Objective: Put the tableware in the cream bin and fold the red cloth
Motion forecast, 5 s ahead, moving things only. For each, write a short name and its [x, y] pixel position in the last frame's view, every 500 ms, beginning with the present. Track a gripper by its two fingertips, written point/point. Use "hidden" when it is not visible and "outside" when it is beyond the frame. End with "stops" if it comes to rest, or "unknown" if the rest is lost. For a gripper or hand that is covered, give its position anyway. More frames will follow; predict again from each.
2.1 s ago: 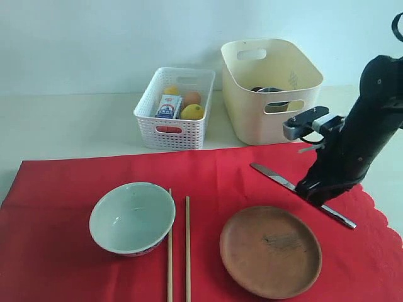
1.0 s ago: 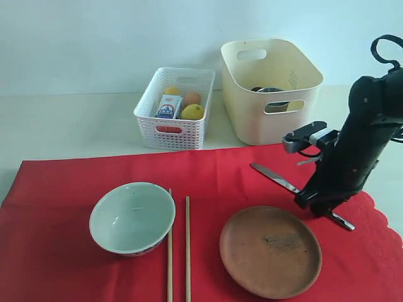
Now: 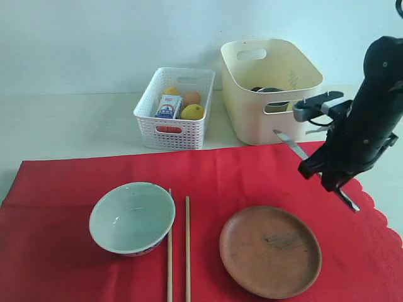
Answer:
silver table knife: [316, 171] [265, 74] [268, 33] hidden hidden hidden hidden hidden hidden hidden hidden
robot's right gripper: [326, 186]/[333, 184] [274, 104]/[280, 103] [264, 17]/[271, 18] [263, 56]/[269, 55] [255, 70]/[276, 66] [254, 36]/[278, 33] [292, 38]/[318, 35] [275, 62]/[302, 57] [253, 67]/[279, 57] [230, 104]/[253, 93] [218, 133]/[241, 119]

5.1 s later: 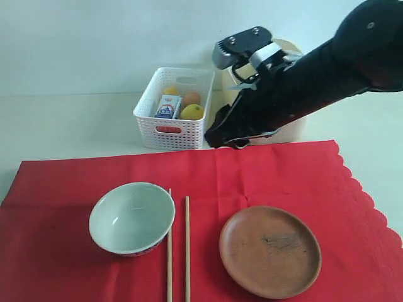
pale green bowl: [132, 219] [132, 219] [132, 218] [126, 167] [138, 85] [197, 73] [255, 60] [257, 93] [259, 94] [259, 94] hidden
robot's right gripper: [205, 141]/[228, 126] [152, 186]/[175, 170] [151, 209]/[171, 194] [140, 159]/[143, 158] [189, 28]/[193, 27] outside [291, 35]/[294, 35] [276, 54]/[302, 53] [294, 29]/[327, 29] [317, 45]/[354, 45] [314, 103]/[350, 99]

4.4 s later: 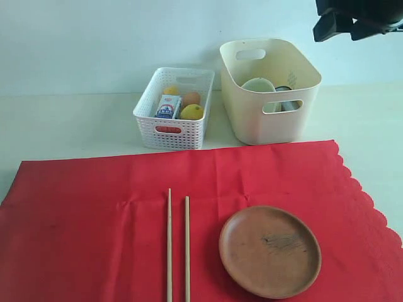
wooden chopstick: [170, 247] [170, 247] [170, 247] [170, 247] [170, 247] [170, 247] [170, 247] [170, 249] [168, 251] [162, 253] [157, 254]
wooden chopstick: [188, 253] [188, 253] [188, 253] [188, 253] [188, 253] [188, 253] [187, 254] [182, 257] [177, 260] [172, 261] [168, 263]
robot's right gripper: [314, 36]/[350, 36] [321, 95]/[358, 93] [256, 148]/[285, 133] [248, 171]/[276, 156] [204, 215]/[233, 195] [169, 263]/[214, 234] [149, 277]/[200, 256] [172, 269]/[183, 265] [167, 275]/[178, 271] [152, 226]/[152, 226] [159, 211]/[159, 211]

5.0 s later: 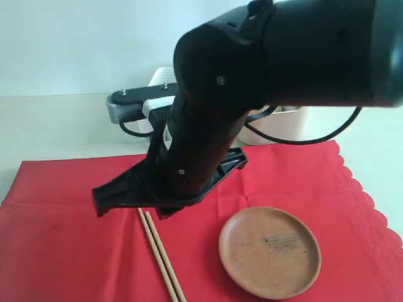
wooden chopstick: [157, 254] [157, 254] [157, 254] [157, 254] [156, 254] [163, 214] [182, 113] [259, 41] [271, 33] [256, 50] [240, 67]
wooden chopstick: [168, 263] [168, 263] [168, 263] [166, 263] [163, 263] [172, 226] [198, 134] [266, 55] [274, 44] [258, 57] [242, 70]
robot's right gripper: [159, 211]/[159, 211] [148, 284]/[181, 267] [154, 292]/[186, 274] [157, 292]/[176, 280] [157, 296]/[177, 285] [160, 290]/[171, 283] [163, 155]/[176, 150] [264, 16]/[275, 15] [267, 38]/[275, 38] [258, 65]/[273, 66] [282, 45]/[311, 46]

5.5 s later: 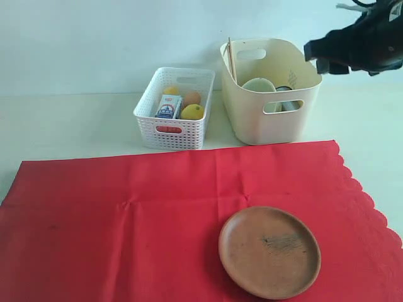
brown wooden plate: [270, 252] [270, 252] [270, 252] [270, 252] [270, 252] [270, 252] [254, 257] [259, 249] [257, 200] [255, 145] [271, 95]
robot's right gripper: [316, 68]/[351, 65] [309, 168]/[341, 165] [306, 187]/[337, 183] [289, 211]/[318, 209] [281, 231]/[308, 228] [281, 239]/[307, 235] [281, 248]/[293, 246] [287, 225]/[293, 224] [287, 172]/[291, 171] [274, 92]/[279, 91] [313, 1]/[317, 1]

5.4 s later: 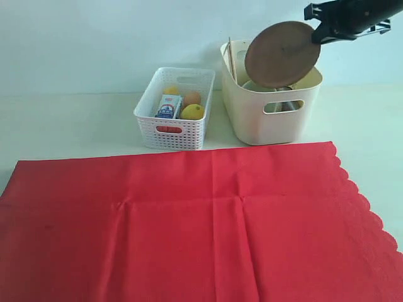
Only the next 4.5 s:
brown wooden plate: [283, 55] [269, 70] [259, 82] stops
robot's right gripper: [313, 40]/[316, 40] [297, 52]/[307, 55] [298, 33]/[324, 39] outside/[341, 5] outside/[374, 8] outside outside outside outside outside

